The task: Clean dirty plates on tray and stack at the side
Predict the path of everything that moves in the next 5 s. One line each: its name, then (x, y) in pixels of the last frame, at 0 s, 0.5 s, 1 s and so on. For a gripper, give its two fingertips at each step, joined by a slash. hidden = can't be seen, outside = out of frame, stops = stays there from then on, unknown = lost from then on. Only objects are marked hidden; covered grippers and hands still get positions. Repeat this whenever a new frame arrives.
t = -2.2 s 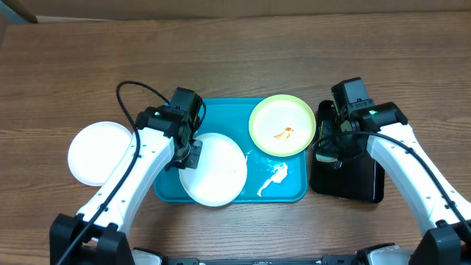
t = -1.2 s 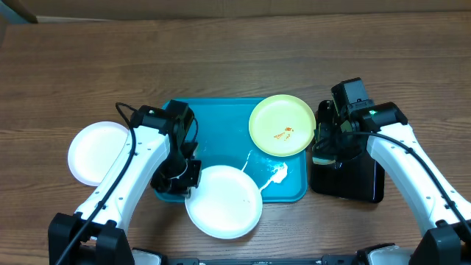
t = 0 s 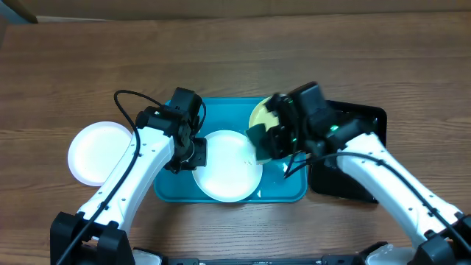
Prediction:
white plate: (227, 166) (227, 166) (227, 166) (227, 166) (223, 164) (208, 153) (193, 128) (196, 103) (189, 107) (160, 135) (103, 137)
green and yellow sponge: (260, 144) (245, 156) (241, 158) (243, 160) (254, 164) (277, 156) (313, 143) (329, 143) stops
robot's left gripper: (193, 164)/(193, 164) (193, 164)/(193, 164) (193, 163)/(193, 163) (191, 162)/(192, 162) (191, 162)/(191, 162) (176, 159)/(176, 159) (150, 133)/(150, 133) (172, 108)/(173, 108) (171, 105)/(171, 105) (131, 130)/(131, 130) (68, 157)/(68, 157)
robot's right gripper: (265, 147)/(265, 147) (252, 162)/(252, 162) (247, 164)/(247, 164) (252, 163)/(252, 163) (264, 172)/(264, 172) (273, 156)/(273, 156) (330, 146)/(330, 146) (336, 150)/(336, 150) stops

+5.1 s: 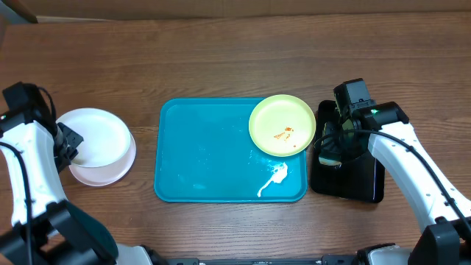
white plate: (92, 138) (105, 150) stops
yellow-green plate: (282, 125) (282, 125) (282, 125) (282, 125) (275, 127) (265, 131) (260, 132) (260, 133) (258, 138) (257, 151) (258, 153)
green and yellow sponge: (329, 146) (329, 146) (329, 145) (340, 137) (340, 139) (340, 141) (340, 142) (340, 142) (340, 143) (295, 140) (276, 149)
robot's left gripper: (66, 161)/(66, 161) (67, 179)/(85, 160) (108, 136)/(127, 122) (203, 107)/(225, 106) (249, 125)/(265, 128) (238, 137)/(250, 139) (220, 119)/(243, 122) (216, 123)/(233, 124) (226, 136)/(226, 136) (225, 151)/(225, 151) (227, 151)/(227, 151)
robot's right gripper: (336, 151)/(336, 151) (336, 151)/(336, 151) (336, 149)/(336, 149) (346, 141)/(346, 141) (345, 145)/(346, 145) (346, 146)/(346, 146) (346, 147)/(346, 147) (346, 147)/(346, 147) (346, 147)/(346, 147) (296, 143)/(297, 143) (279, 156)/(279, 156)

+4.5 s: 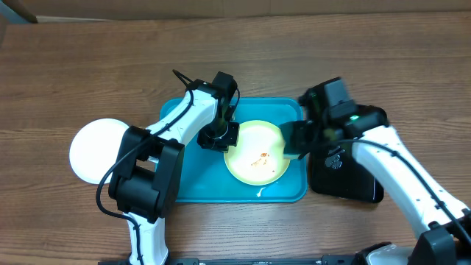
yellow-green plate: (257, 152) (258, 153) (258, 152) (258, 155) (261, 156) (260, 153) (256, 151) (256, 151) (258, 151) (258, 150) (248, 145)
green and yellow sponge: (292, 140) (276, 150) (269, 153) (256, 159) (249, 159) (254, 154) (257, 152) (253, 152) (259, 153) (269, 146) (290, 131)
robot's right gripper: (294, 145)/(294, 145) (279, 156)/(279, 156) (271, 158)/(271, 158) (257, 168)/(257, 168) (250, 161)/(250, 161) (264, 161)/(264, 161) (261, 155)/(261, 155) (257, 155)/(257, 154) (261, 158)/(261, 158) (280, 153)/(280, 153) (293, 126)/(293, 126)

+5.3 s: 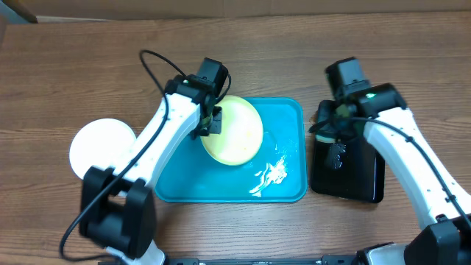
yellow-green plate: (231, 130) (224, 130) (218, 130) (217, 129) (216, 129) (216, 129) (216, 129) (219, 130) (228, 131) (239, 129) (237, 121)
green and yellow sponge: (327, 124) (334, 132) (339, 139) (330, 148) (323, 155) (323, 155) (324, 156) (319, 149) (290, 137) (258, 152) (264, 148)
robot's left gripper: (198, 128)/(198, 128) (174, 112)/(175, 112) (186, 125)/(186, 125) (182, 123)/(182, 123) (184, 124)/(184, 124) (184, 124)/(184, 124) (184, 124)/(184, 124) (185, 125)/(185, 125) (198, 128)/(198, 128) (205, 128)/(205, 128) (205, 121)/(205, 121)
robot's right gripper: (336, 129)/(336, 129) (348, 143)/(348, 143) (345, 143)/(345, 143) (347, 143)/(347, 143) (324, 158)/(324, 158) (328, 153)/(328, 153) (334, 160)/(334, 160) (332, 154)/(333, 154) (288, 138)/(288, 138) (260, 160)/(260, 160) (272, 157)/(272, 157)

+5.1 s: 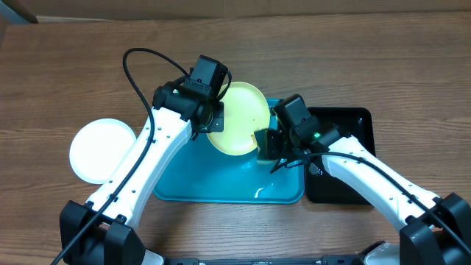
yellow-green plate: (237, 119) (245, 124) (246, 124) (246, 122) (236, 121) (224, 121) (200, 101) (204, 104) (192, 116) (147, 121) (110, 128)
green and yellow sponge: (266, 146) (269, 145) (267, 155) (257, 160) (285, 153) (325, 145) (328, 155) (326, 158) stops
robot's left gripper: (204, 121)/(204, 121) (211, 123)/(211, 123) (212, 122)/(212, 122) (213, 121)/(213, 121) (212, 121)/(212, 121) (188, 121)/(189, 121) (177, 101)/(177, 101) (179, 104)/(179, 104) (166, 122)/(166, 122) (114, 136)/(114, 136) (69, 152)/(69, 152)
robot's right gripper: (270, 149)/(270, 149) (274, 149)/(275, 149) (272, 158)/(272, 158) (257, 164)/(257, 164) (296, 127)/(296, 127) (329, 149)/(332, 149) (334, 158)/(337, 158) (332, 164)/(334, 164) (319, 165)/(336, 169) (315, 152)/(340, 158) (318, 153)/(344, 158)

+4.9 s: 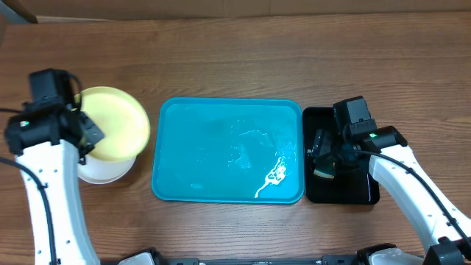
yellow-green plate: (112, 124) (104, 142) (110, 147) stops
robot's left gripper: (76, 149)/(76, 149) (75, 163)/(75, 162) (68, 184)/(95, 160) (104, 147)/(132, 127) (140, 157)/(175, 146) (127, 165)/(168, 162) (124, 177)/(168, 176) stops
robot's right gripper: (318, 152)/(344, 157) (315, 155)/(341, 159) (315, 158)/(341, 162) (297, 137)/(331, 137) (304, 144)/(340, 145) (321, 151)/(361, 148) (332, 169)/(373, 167) (332, 169)/(373, 167) (366, 137)/(413, 139) (362, 142)/(406, 142) (344, 151)/(384, 149)

